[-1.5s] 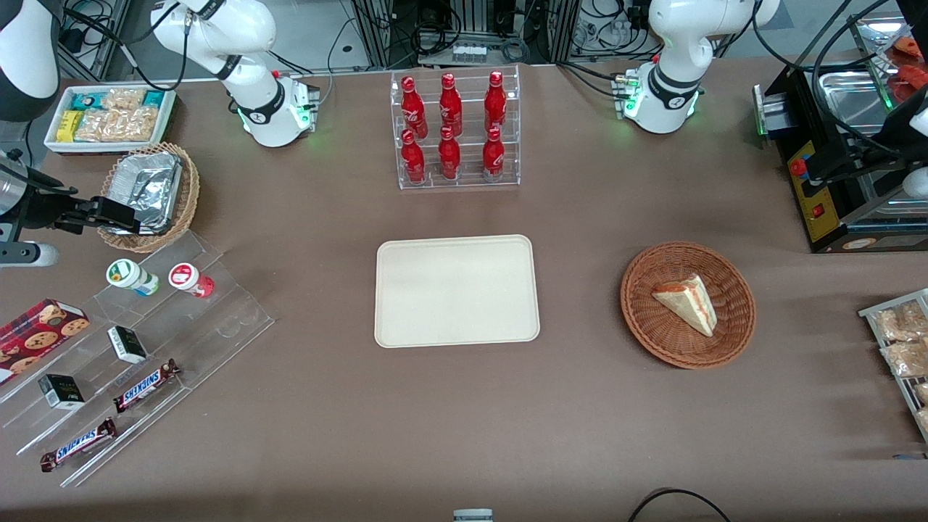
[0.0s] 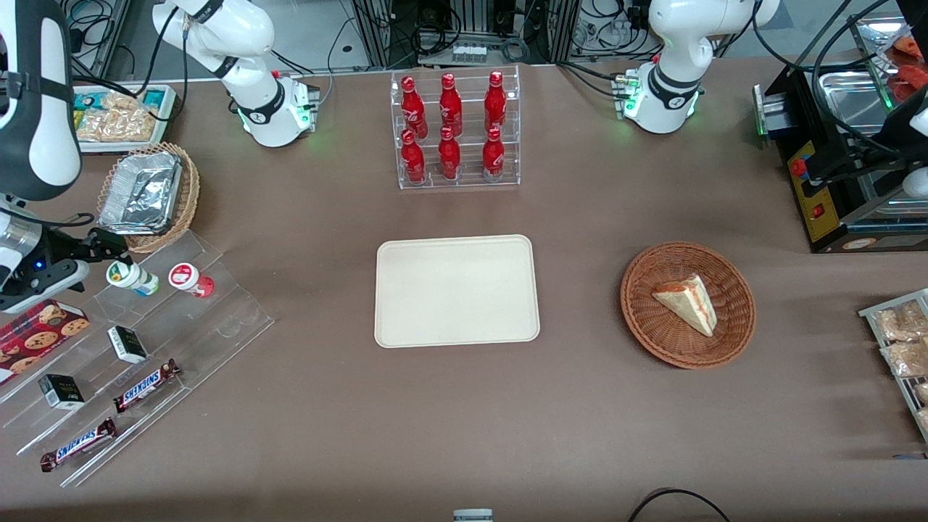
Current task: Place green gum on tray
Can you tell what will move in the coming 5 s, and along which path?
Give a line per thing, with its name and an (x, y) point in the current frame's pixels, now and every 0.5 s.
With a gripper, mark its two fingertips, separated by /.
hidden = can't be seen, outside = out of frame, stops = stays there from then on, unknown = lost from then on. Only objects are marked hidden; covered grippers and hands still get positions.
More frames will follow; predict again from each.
green gum bottle: (132, 276) (132, 276) (132, 276) (132, 276) (132, 276) (127, 274) (116, 270) (150, 258) (262, 244) hidden hidden
black robot gripper: (126, 257)/(126, 242) (135, 269)/(137, 253) (139, 275)/(143, 259) (141, 280)/(148, 263) (139, 280)/(148, 264) (133, 278)/(141, 262) (119, 273)/(126, 257) (151, 260)/(156, 242) (267, 246)/(273, 227) (362, 248)/(367, 230) (431, 260)/(436, 244)

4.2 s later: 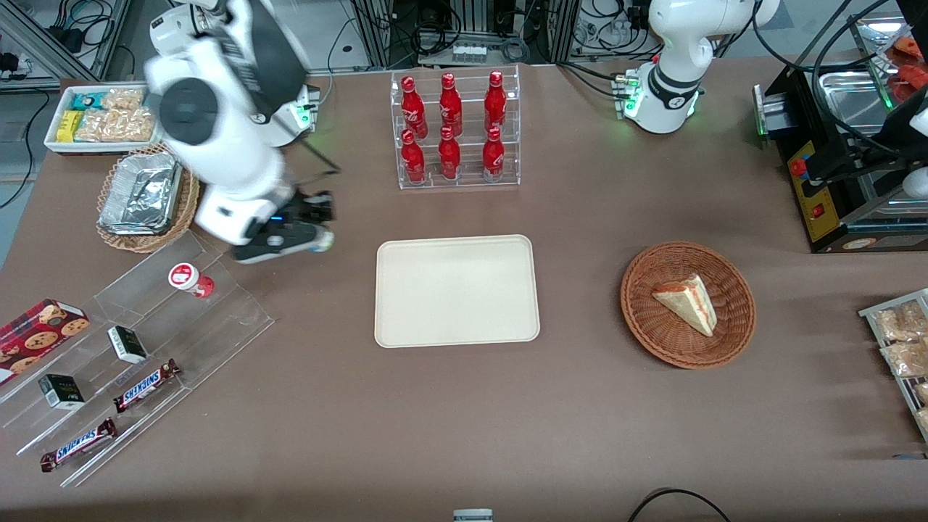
green gum bottle: (315, 238) hidden hidden hidden hidden hidden hidden (452, 274) stops
black robot gripper: (322, 241)/(328, 222) (391, 253)/(396, 236) (461, 265)/(465, 250) (466, 269)/(466, 254) (469, 273)/(466, 258) (468, 277)/(464, 263) (465, 277)/(464, 261) (445, 257)/(446, 240) (346, 224)/(347, 207) (239, 210)/(240, 195) (191, 210)/(189, 195)

